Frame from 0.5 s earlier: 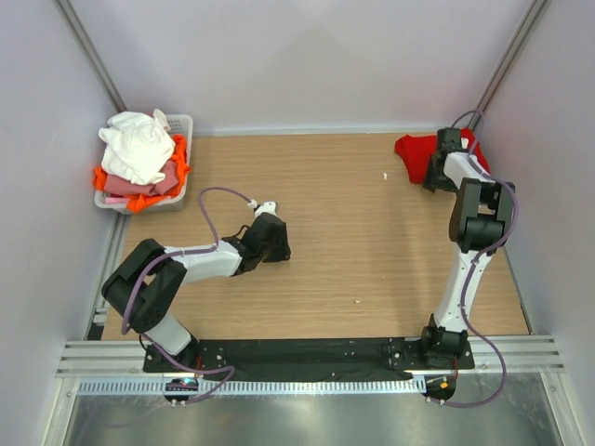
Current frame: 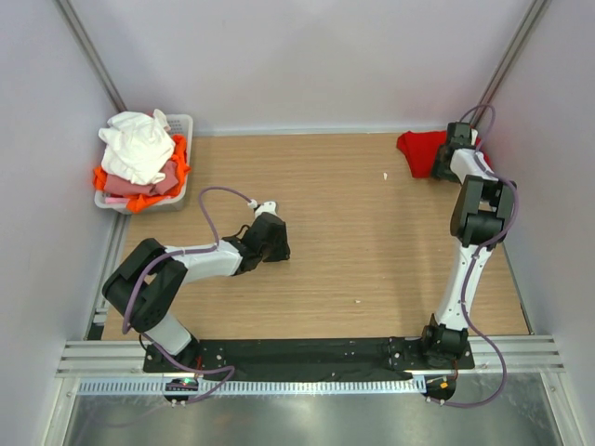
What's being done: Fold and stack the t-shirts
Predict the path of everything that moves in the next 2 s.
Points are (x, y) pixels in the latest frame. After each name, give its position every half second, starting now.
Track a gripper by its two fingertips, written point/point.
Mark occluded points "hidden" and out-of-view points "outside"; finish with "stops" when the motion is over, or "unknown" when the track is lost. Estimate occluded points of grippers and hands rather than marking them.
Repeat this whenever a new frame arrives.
robot's left gripper: (277, 252)/(288, 251) (277, 252)/(288, 251) (277, 252)/(288, 251) (273, 255)/(285, 255) (266, 270)/(283, 269)
robot's right gripper: (440, 179)/(461, 184) (431, 172)/(450, 177) (429, 170)/(450, 175) (304, 206)/(327, 202) (319, 269)/(341, 265)

